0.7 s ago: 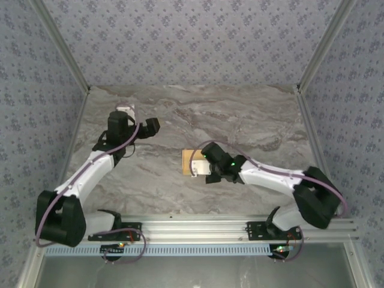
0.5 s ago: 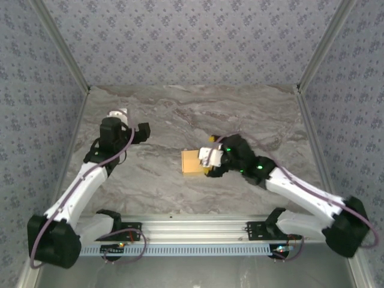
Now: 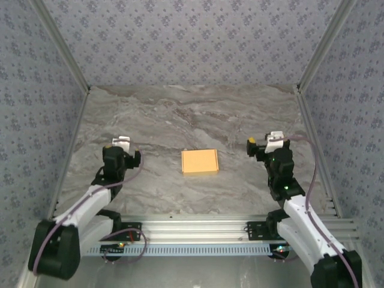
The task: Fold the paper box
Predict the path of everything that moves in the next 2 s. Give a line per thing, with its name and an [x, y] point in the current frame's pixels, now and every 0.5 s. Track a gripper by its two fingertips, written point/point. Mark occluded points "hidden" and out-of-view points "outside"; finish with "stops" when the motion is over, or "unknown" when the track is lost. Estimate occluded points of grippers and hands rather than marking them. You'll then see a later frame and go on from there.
robot's left gripper: [113, 148]/[135, 150] [110, 142]/[130, 141] [109, 140]/[129, 138] stops

